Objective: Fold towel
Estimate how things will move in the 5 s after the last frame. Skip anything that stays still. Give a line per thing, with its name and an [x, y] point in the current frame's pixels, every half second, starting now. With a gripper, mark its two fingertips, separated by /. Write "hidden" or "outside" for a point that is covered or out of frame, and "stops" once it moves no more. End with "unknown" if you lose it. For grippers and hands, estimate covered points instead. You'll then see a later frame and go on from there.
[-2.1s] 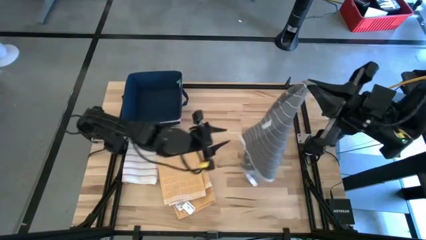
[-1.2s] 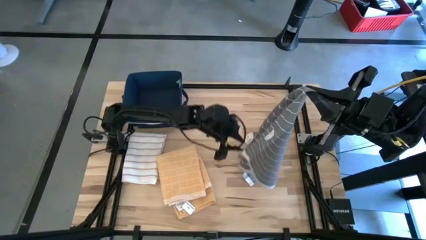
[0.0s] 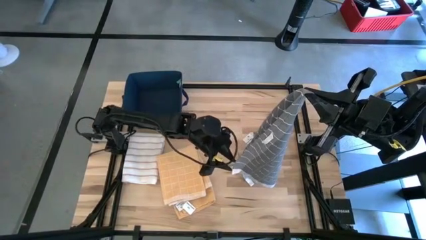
grey checked towel: [269, 143] [270, 143] [270, 141] [270, 141] [257, 145] [242, 131] [243, 125] [244, 131] [247, 146] [242, 176] [242, 171]
robot's left gripper: [234, 163]/[231, 171] [237, 163]/[234, 171] [244, 148]/[244, 156] [244, 155]/[244, 157] [213, 152]/[213, 152] [190, 113]/[190, 114] [184, 97]/[185, 97] [187, 97]/[187, 97] [193, 124]/[193, 124] [160, 188]/[159, 189] [161, 123]/[162, 123]
robot's right gripper: [304, 90]/[304, 90] [303, 90]/[304, 90] [303, 91]/[304, 90] [303, 91]/[303, 91] [306, 102]/[307, 102] [308, 102]/[308, 102] [338, 75]/[339, 75] [323, 113]/[323, 113] [331, 140]/[331, 140] [351, 178]/[351, 178] [345, 124]/[345, 124]

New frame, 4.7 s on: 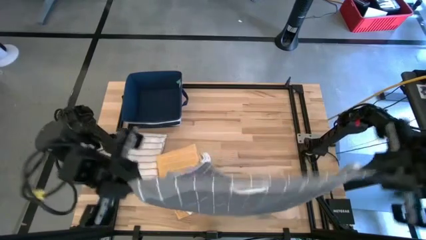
grey checked towel: [236, 191] [246, 159] [250, 140] [244, 140] [241, 148] [242, 152] [240, 145] [240, 139] [240, 141] stops
robot's left gripper: [144, 188]/[144, 188] [185, 100]/[185, 100] [198, 74]/[198, 75] [204, 88]/[204, 88] [201, 111]/[201, 111] [202, 106]/[202, 106] [201, 78]/[201, 79] [204, 81]/[204, 82] [202, 88]/[205, 92] [191, 127]/[193, 134] [187, 170]/[189, 177]
robot's right gripper: [360, 174]/[360, 174] [327, 98]/[327, 98] [314, 79]/[314, 79] [290, 99]/[290, 98] [279, 107]/[279, 107] [278, 107]/[278, 107] [271, 93]/[271, 93] [272, 73]/[272, 73] [269, 85]/[272, 83] [257, 105]/[261, 99] [247, 136]/[248, 129]

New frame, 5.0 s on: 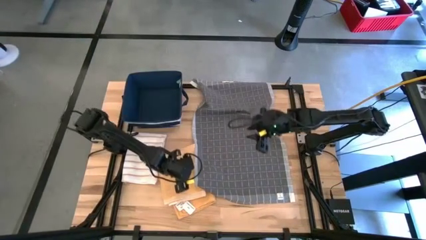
grey checked towel: [240, 144] [240, 144] [240, 144] [240, 144] [240, 144] [240, 144] [240, 144] [240, 135] stops
orange checked towel: [182, 175] [169, 177] [164, 178] stops
orange towel with tags: [188, 191] [174, 192] [169, 193] stops
robot's left gripper: [187, 170]/[189, 177] [168, 176]/[170, 182] [186, 180]/[187, 187] [200, 191]/[199, 198] [211, 152]/[212, 158] [210, 185]/[209, 192] [202, 194]/[202, 200] [219, 148]/[222, 154] [217, 156]/[218, 162] [225, 155]/[225, 162] [226, 153]/[225, 159]
robot's right gripper: [247, 136]/[248, 129] [252, 160]/[253, 153] [255, 171]/[255, 163] [242, 181]/[242, 173] [239, 182]/[239, 174] stops

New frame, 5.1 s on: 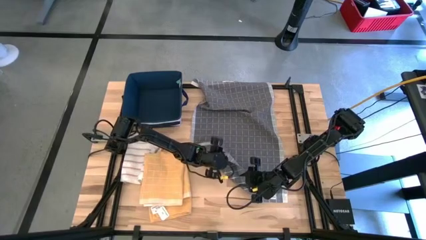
grey checked towel: [240, 135] [240, 135] [239, 138] [236, 146] [233, 149] [231, 152] [230, 153] stops
robot's left gripper: [226, 153]/[225, 159] [223, 143]/[223, 148] [218, 165]/[218, 165] [200, 199]/[200, 200] [197, 212]/[197, 212] [198, 210]/[198, 210] [198, 210]/[198, 210] [198, 210]/[198, 210] [198, 210]/[198, 210] [199, 213]/[199, 213] [195, 225]/[195, 225]
robot's right gripper: [240, 184]/[240, 176] [240, 184]/[240, 176] [247, 190]/[246, 182] [264, 209]/[262, 200] [282, 219]/[280, 210] [277, 219]/[276, 211] [278, 218]/[277, 210] [280, 224]/[279, 216] [280, 219]/[279, 211] [280, 215]/[279, 214] [291, 227]/[291, 226]

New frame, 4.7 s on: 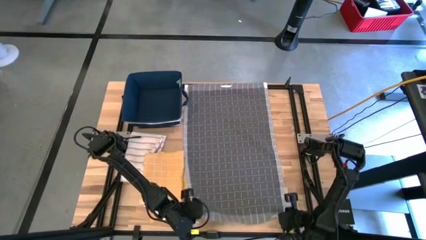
grey checked towel: [232, 154] [233, 156] [233, 158] [233, 158] [233, 154] [233, 151] [234, 147] [234, 144] [235, 141] stops
robot's left gripper: [200, 218]/[200, 218] [194, 233]/[194, 233] [201, 221]/[201, 221] [194, 157]/[194, 158] [195, 138]/[195, 138] [194, 145]/[194, 145] [192, 116]/[192, 116] [196, 115]/[196, 115] [194, 112]/[194, 113] [194, 110]/[194, 110] [190, 107]/[193, 112]
robot's right gripper: [282, 214]/[282, 213] [291, 235]/[291, 235] [283, 214]/[283, 214] [272, 166]/[272, 166] [279, 143]/[279, 142] [279, 146]/[279, 146] [281, 125]/[281, 125] [281, 120]/[281, 120] [279, 115]/[279, 115] [278, 112]/[281, 111] [272, 115]/[280, 111]

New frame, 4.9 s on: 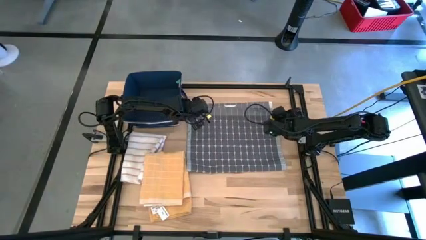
grey checked towel: [235, 139] [234, 142] [234, 144] stops
robot's left gripper: [192, 108]/[195, 112] [206, 130]/[208, 137] [199, 159]/[200, 165] [201, 157]/[202, 163] [205, 137]/[206, 143] [203, 112]/[205, 118] [197, 106]/[199, 112] [191, 110]/[192, 116] [190, 112]/[191, 118] [190, 116]/[190, 118] [190, 116]/[190, 117]
robot's right gripper: [274, 113]/[282, 110] [256, 136]/[260, 129] [257, 162]/[258, 154] [259, 170]/[258, 160] [258, 138]/[261, 128] [265, 117]/[270, 111] [264, 125]/[268, 119] stops

